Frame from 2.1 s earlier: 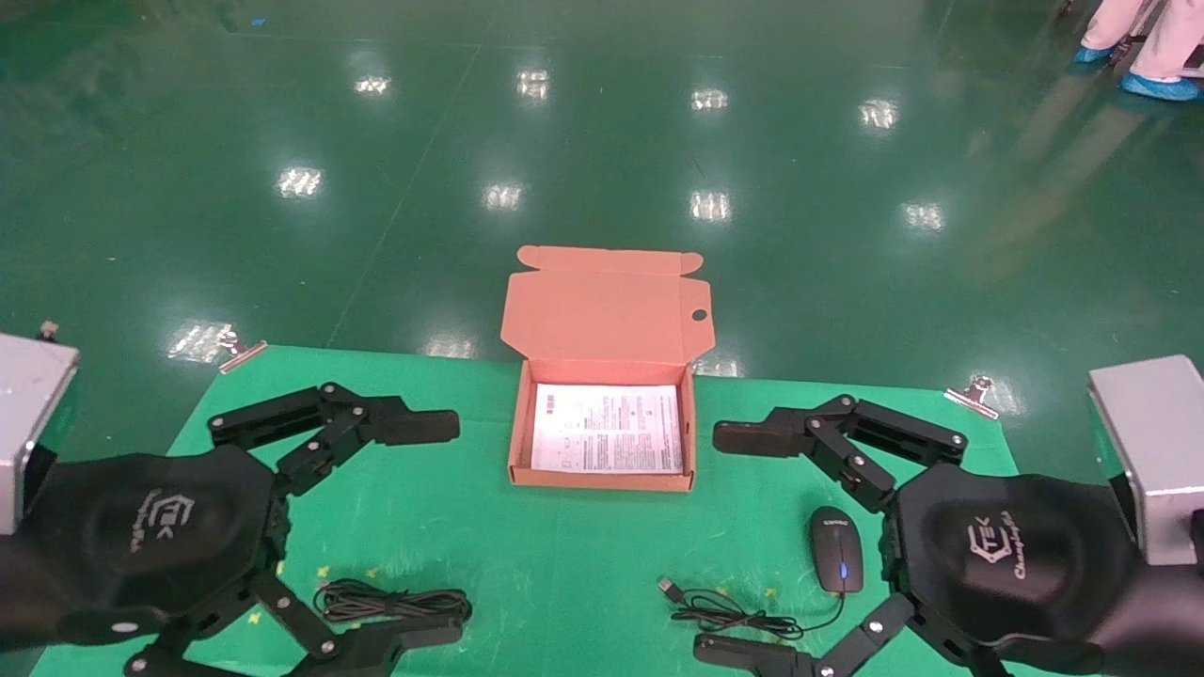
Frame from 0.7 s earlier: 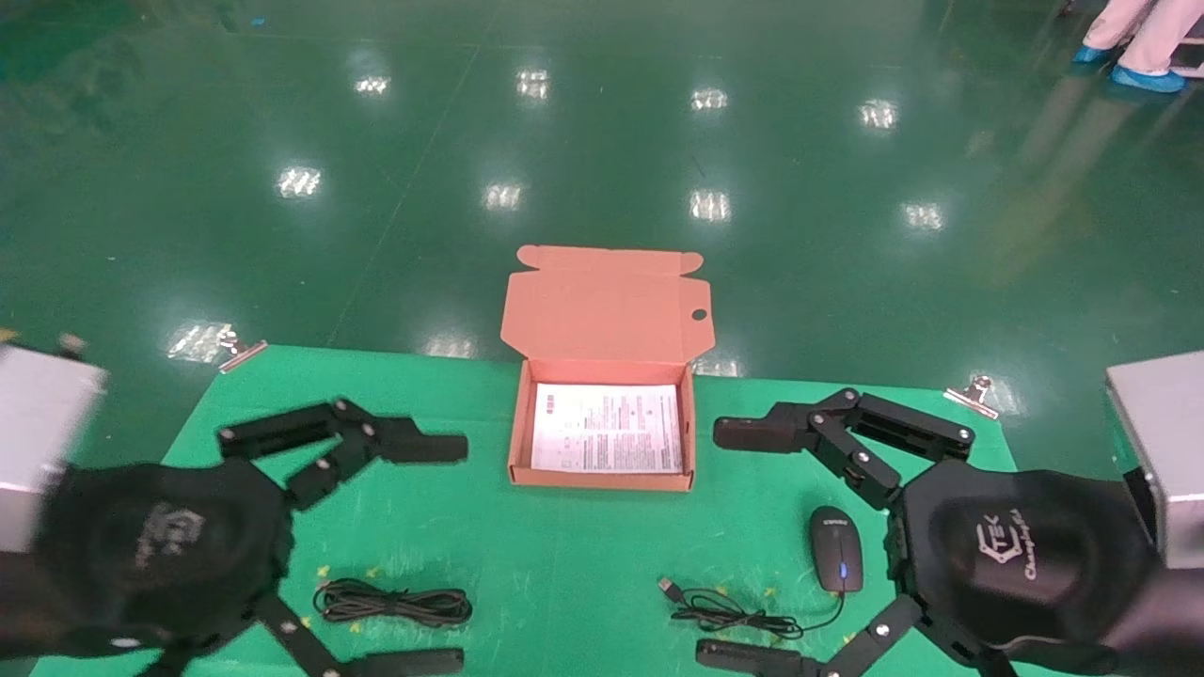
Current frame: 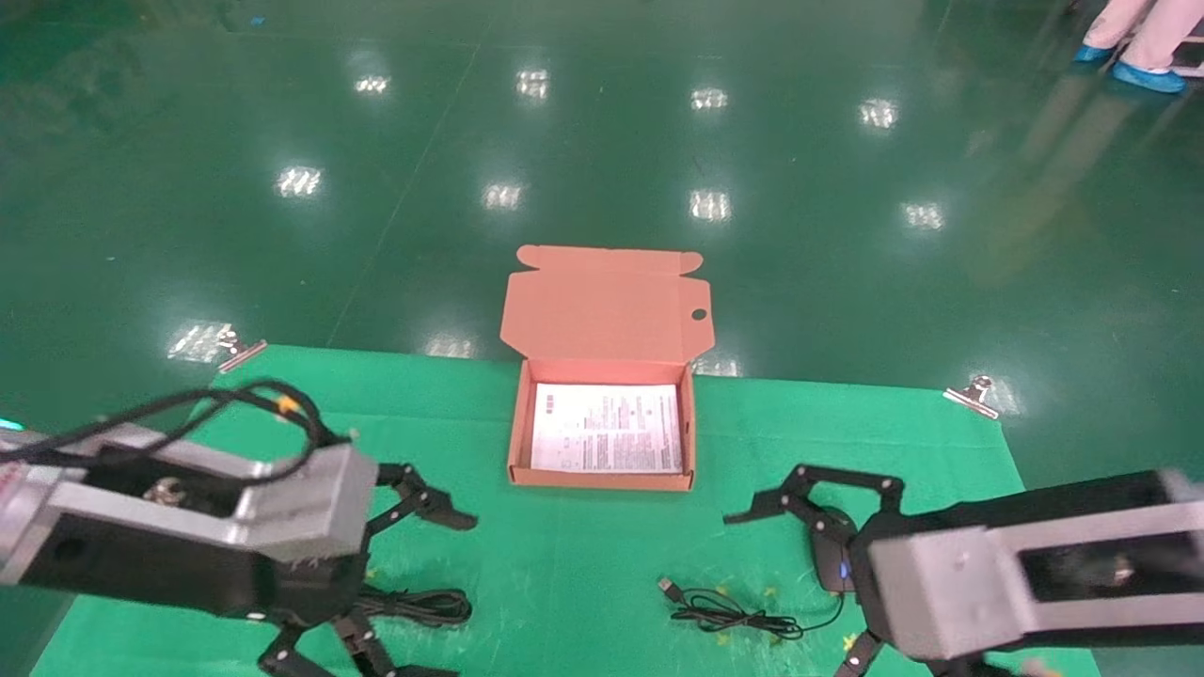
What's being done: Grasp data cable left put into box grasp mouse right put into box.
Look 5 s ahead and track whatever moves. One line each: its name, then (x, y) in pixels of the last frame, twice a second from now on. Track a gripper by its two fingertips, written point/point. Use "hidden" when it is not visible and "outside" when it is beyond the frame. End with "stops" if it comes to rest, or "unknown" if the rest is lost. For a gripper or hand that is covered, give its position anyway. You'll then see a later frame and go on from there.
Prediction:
bundled black data cable: (393, 604) (393, 604) (393, 604) (393, 604) (393, 604) (393, 604) (393, 604) (395, 605) (401, 591) (405, 498) (409, 406)
black wired mouse: (828, 559) (828, 559) (828, 559) (828, 559) (828, 559) (828, 559) (828, 559) (828, 559) (819, 542) (773, 460) (728, 377)
robot's left gripper: (452, 671)/(471, 542) (371, 674)/(405, 571) (343, 667)/(376, 578) (366, 669)/(385, 587) (381, 657)/(391, 581) (379, 665)/(385, 590) (377, 666)/(382, 595) (381, 656)/(384, 606) (384, 642)/(386, 621) (387, 606)/(388, 595) (392, 435)/(393, 424)
robot's right gripper: (752, 675)/(732, 540) (843, 670)/(789, 572) (848, 659)/(798, 574) (801, 673)/(770, 588) (772, 664)/(749, 584) (766, 663)/(744, 586) (763, 658)/(744, 585) (758, 649)/(743, 595) (751, 633)/(745, 611) (756, 588)/(754, 582) (738, 345)/(738, 339)

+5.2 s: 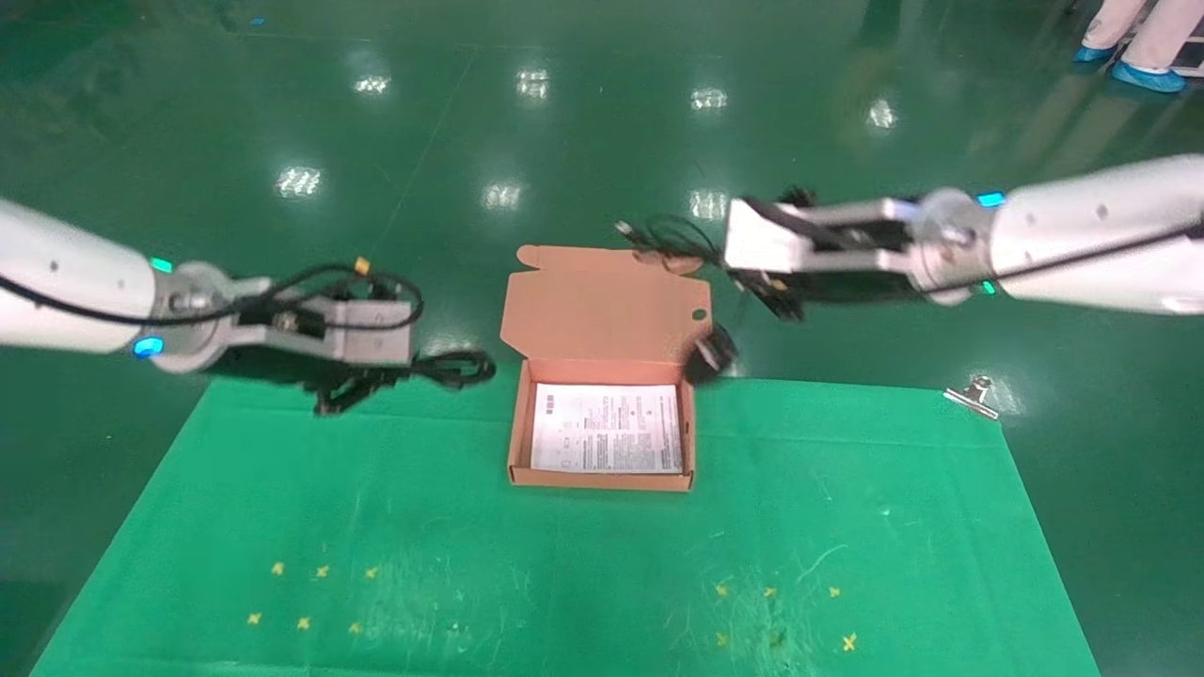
bundled black data cable: (410, 369) (440, 235) (419, 243) (351, 291) (303, 321) (299, 322) (301, 322) (340, 335) (451, 354) (578, 376) (619, 393)
black wired mouse: (709, 344) (643, 261) (600, 228) (593, 295) (590, 371) (565, 406) (572, 420) (600, 434) stops
robot's left gripper: (397, 361)/(398, 351) (412, 253)/(412, 242) (391, 258)/(391, 247) (335, 308)/(335, 297) (268, 337)/(269, 327) (265, 339)/(265, 328) (265, 339)/(265, 328) (313, 351)/(314, 340) (453, 367)/(454, 357) (560, 382)/(562, 373) (585, 391)/(587, 382)
robot's right gripper: (690, 257)/(690, 251) (606, 141)/(606, 134) (593, 145)/(594, 138) (588, 224)/(588, 218) (558, 294)/(558, 288) (563, 352)/(564, 347) (595, 385)/(596, 380) (616, 388)/(618, 376) (708, 362)/(716, 324) (818, 361)/(837, 295) (865, 368)/(890, 291)

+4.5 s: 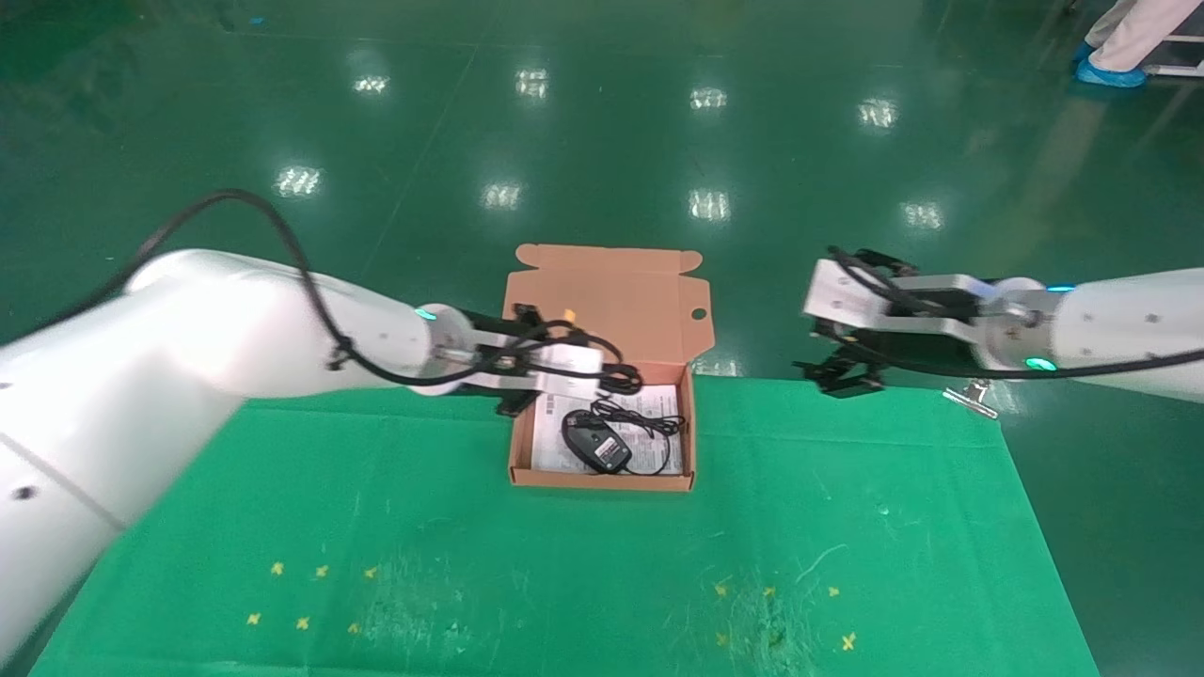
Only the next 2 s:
bundled black data cable: (578, 376) (619, 393) (615, 413) (607, 425) (602, 427)
robot's left gripper: (560, 382)/(562, 373) (585, 391)/(587, 382) (585, 391)/(588, 381) (579, 371)/(584, 345) (565, 330)/(567, 274)
robot's right gripper: (818, 361)/(837, 295) (865, 368)/(890, 291) (874, 371)/(901, 292) (878, 346)/(907, 266) (891, 289)/(920, 202)

